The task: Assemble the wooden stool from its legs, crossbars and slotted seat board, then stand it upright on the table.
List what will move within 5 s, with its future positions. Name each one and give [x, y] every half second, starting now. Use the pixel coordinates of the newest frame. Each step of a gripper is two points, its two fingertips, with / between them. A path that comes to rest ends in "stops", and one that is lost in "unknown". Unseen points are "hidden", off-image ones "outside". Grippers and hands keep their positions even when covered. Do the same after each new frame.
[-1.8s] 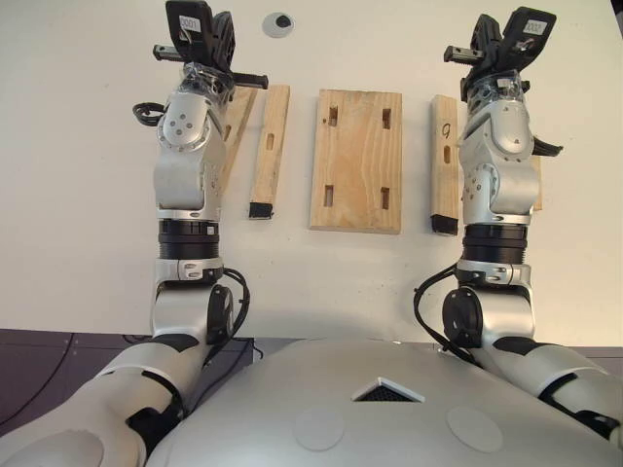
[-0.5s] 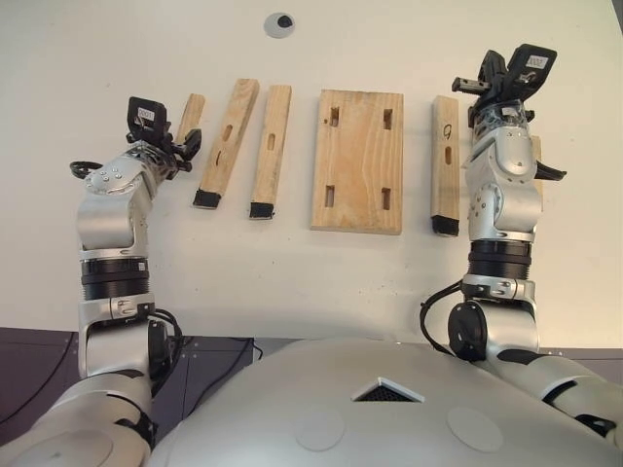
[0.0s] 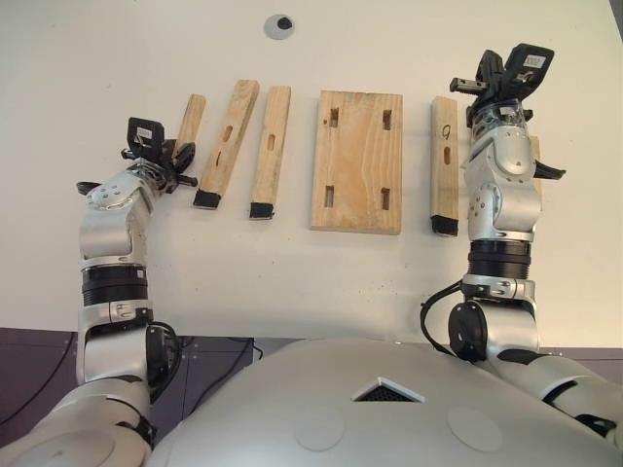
plain wooden crossbar: [187, 131] [279, 8] [307, 22] [335, 36] [382, 39] [532, 13] [537, 53] [540, 88] [539, 106] [539, 123] [536, 132]
left gripper: [168, 140]/[193, 143] [267, 1]/[295, 10] [291, 21]/[317, 32] [316, 41]/[339, 55] [327, 53]/[351, 70] [267, 38]/[299, 50] [234, 60]/[252, 64] [207, 77]/[214, 76] stops
right gripper: [488, 51]/[494, 53] [401, 0]/[438, 0] [397, 0]/[426, 0] [392, 0]/[413, 0] [416, 0]/[431, 0] outside outside [583, 45]/[599, 49] [580, 66]/[595, 70] [577, 87]/[591, 91] [557, 115]/[573, 117]

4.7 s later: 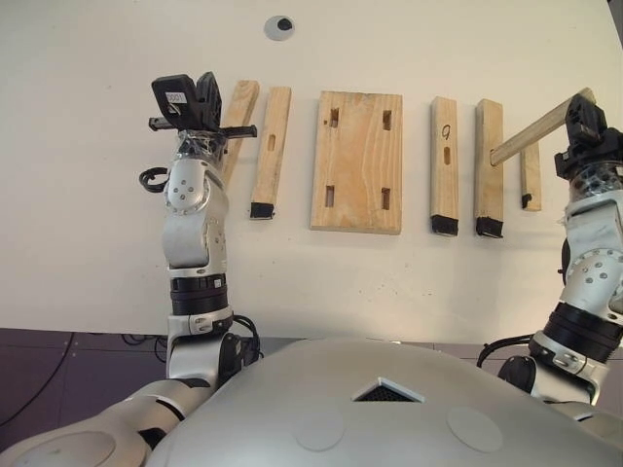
wooden leg with taped end: [490, 167] [493, 169] [496, 171] [499, 172] [498, 172] [500, 130] [505, 59] [503, 6] [475, 24] [449, 31] [387, 26]
left gripper: [205, 73]/[211, 72] [205, 81]/[211, 81] [205, 90]/[210, 89] [201, 110]/[207, 109] [197, 125]/[203, 124] [219, 96]/[236, 95] [257, 42]/[291, 42] [287, 0]/[336, 0] outside [307, 0]/[346, 0] outside
right gripper: [576, 95]/[590, 99] [544, 128]/[562, 128] [512, 160]/[535, 157] [492, 176]/[523, 164] [488, 183]/[520, 169] outside outside outside [442, 4]/[471, 0] [422, 24]/[448, 1] [407, 47]/[427, 5]

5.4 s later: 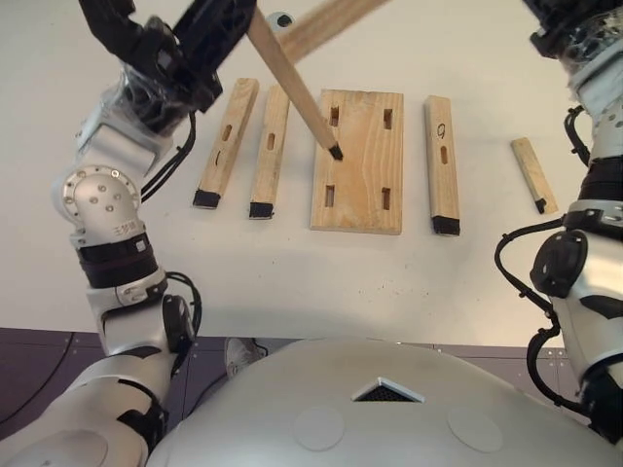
plain wooden crossbar: [336, 18] [347, 70] [358, 122] [366, 124] [385, 133] [375, 124] [363, 118] stops
wooden leg with taped end: [278, 62] [280, 95] [281, 128] [294, 144] [305, 136] [297, 114] [290, 101] [291, 104] stops
slotted wooden seat board: [357, 161] [358, 161] [359, 161] [378, 152] [384, 146] [364, 136] [348, 128] stops
left gripper: [237, 0]/[257, 3] [260, 46]/[276, 65] [283, 93]/[294, 128] [293, 119]/[302, 154] [308, 117]/[314, 155] [300, 106]/[306, 135] [293, 104]/[300, 125] [283, 116]/[293, 136] [250, 135]/[267, 151] [217, 153]/[242, 166] [198, 164]/[227, 175]
right gripper: outside outside [496, 0]/[535, 0] [493, 0]/[532, 0] [489, 36]/[514, 37] [478, 66]/[497, 69] [469, 87]/[487, 90] [470, 90]/[488, 94] [478, 86]/[496, 89] [486, 81]/[503, 85] [491, 78]/[508, 82]

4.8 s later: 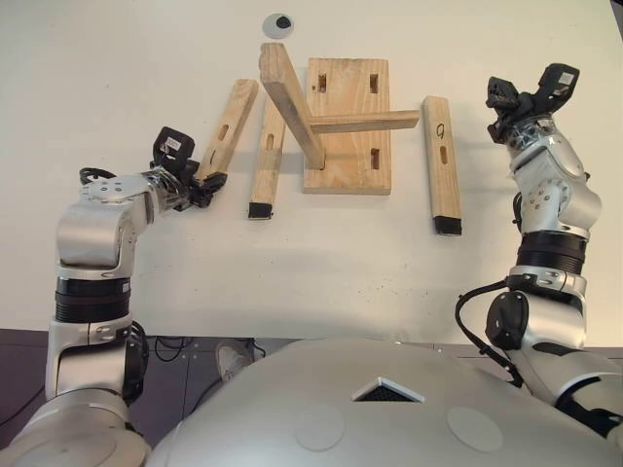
wooden leg marked 1: [221, 142] hidden hidden hidden hidden hidden [446, 35] [429, 78] [436, 76] [437, 81] [434, 88]
right gripper: [491, 78]/[508, 82] outside outside outside outside outside [492, 0]/[516, 0] [452, 24]/[477, 9] [447, 45]/[468, 18] [440, 69]/[449, 33] [434, 85]/[440, 48]

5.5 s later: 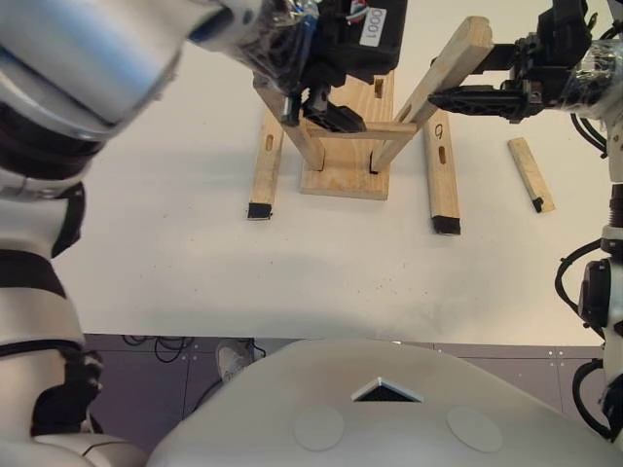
plain wooden crossbar: [360, 129] [353, 128] [347, 127] [339, 132] [335, 128] [336, 125] [336, 127] [336, 124] [333, 116] [334, 106] [338, 95]
wooden leg with taped end: [287, 113] [281, 114] [274, 116] [265, 119] [258, 115] [261, 112] [265, 113] [267, 112] [265, 108] [267, 92] [270, 68]
wooden leg marked 1: [430, 95] [426, 98] [422, 101] [418, 109] [414, 109] [410, 115] [409, 115] [404, 114] [395, 108] [397, 100] [407, 90]
slotted wooden seat board: [349, 129] [346, 130] [343, 131] [341, 133] [337, 133] [336, 133] [336, 133] [337, 131] [340, 127] [342, 119] [345, 108]
left gripper: [373, 82]/[366, 129] [378, 100]/[376, 134] [384, 119]/[386, 139] [376, 125]/[378, 143] [373, 119]/[374, 135] [372, 115]/[373, 131] [373, 117]/[374, 134] [372, 114]/[372, 136] [366, 106]/[365, 137] outside outside
right gripper: [428, 98]/[433, 61] [425, 102]/[430, 65] [422, 105]/[426, 68] [418, 116]/[422, 78] [413, 120]/[417, 79] [409, 127]/[414, 86] [407, 128]/[412, 87] [396, 137]/[404, 95] [370, 159]/[387, 112] [364, 173]/[381, 128] [373, 183]/[383, 144]

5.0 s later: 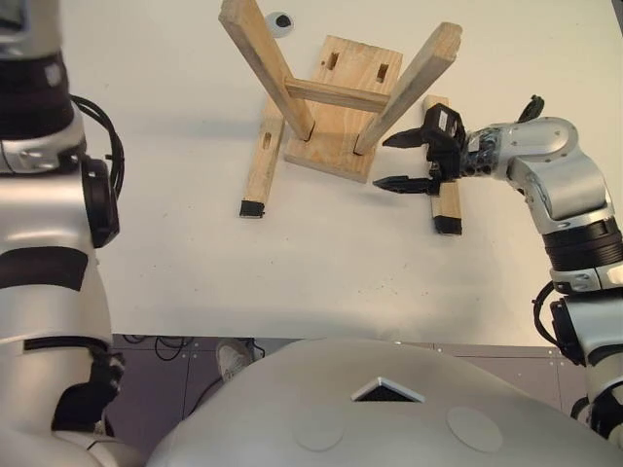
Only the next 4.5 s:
plain wooden crossbar: [338, 95] [327, 91] [300, 93] [284, 87] [280, 72] [284, 67] [294, 63] [338, 32] [346, 25] [357, 26]
wooden leg with taped end: [270, 68] [264, 54] [254, 46] [255, 44] [263, 38] [277, 35] [298, 32] [374, 23] [387, 20] [400, 26]
wooden leg marked 1: [407, 90] [395, 97] [354, 113] [323, 119] [309, 116] [294, 117] [277, 110] [294, 49] [299, 42] [309, 40]
wooden leg with taped end: [265, 151] [254, 148] [248, 146] stops
slotted wooden seat board: [345, 108] [327, 102] [320, 119] [328, 132] [335, 130] [341, 131] [349, 136] [359, 139] stops
left gripper: outside [252, 29]/[256, 35] [253, 44]/[257, 50] [254, 93]/[257, 99] [256, 158]/[258, 163] [280, 184]/[281, 189] [292, 179]/[293, 184] [300, 129]/[302, 134] [307, 137]/[309, 142] [312, 140]/[313, 145]
right gripper: [373, 183]/[383, 144] [405, 90]/[417, 76] [375, 75]/[379, 70] [366, 91]/[370, 86] [396, 110]/[398, 105] [397, 134]/[399, 129] [379, 161]/[381, 157] [325, 186]/[327, 181] [369, 145]/[371, 140] [401, 140]/[403, 135]

